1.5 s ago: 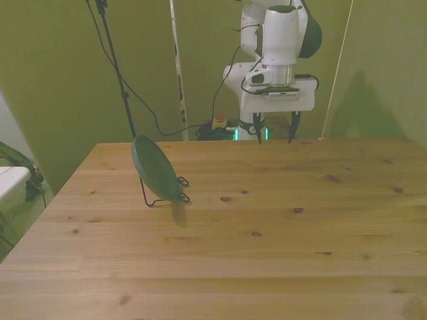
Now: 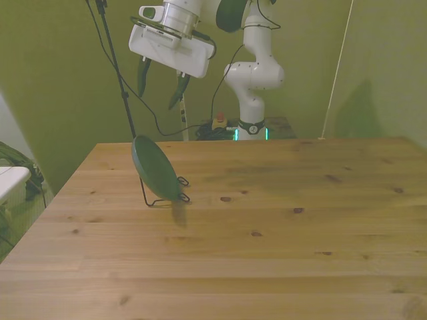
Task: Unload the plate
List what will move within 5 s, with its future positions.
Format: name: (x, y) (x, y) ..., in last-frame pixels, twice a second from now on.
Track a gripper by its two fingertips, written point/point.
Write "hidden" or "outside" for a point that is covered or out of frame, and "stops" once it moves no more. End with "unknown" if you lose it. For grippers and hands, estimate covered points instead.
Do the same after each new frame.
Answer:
green plate: (156, 168) (156, 168) (156, 168) (156, 168) (156, 168) (156, 168) (157, 168) (160, 169) (160, 168) (185, 159) (262, 181)
gripper: (142, 94)/(169, 106) (133, 98)/(160, 110) (124, 114)/(151, 125) (125, 127)/(152, 137) (125, 131)/(152, 142) (123, 135)/(150, 146) (134, 142)/(151, 148) (139, 144)/(146, 146) (139, 142)/(139, 142) (163, 132)/(163, 132) (237, 157)/(237, 157)

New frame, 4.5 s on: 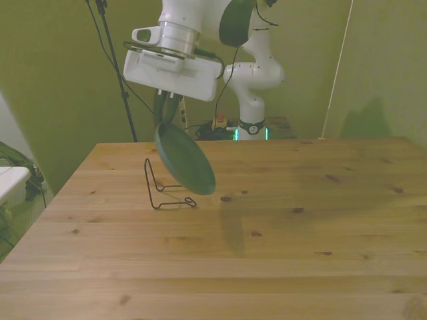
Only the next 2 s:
green plate: (185, 159) (262, 181) (261, 194) (260, 208) (260, 218)
gripper: (163, 132)/(163, 132) (237, 157)/(237, 157) (239, 188)/(239, 188) (228, 196)/(228, 196) (225, 195)/(225, 195)

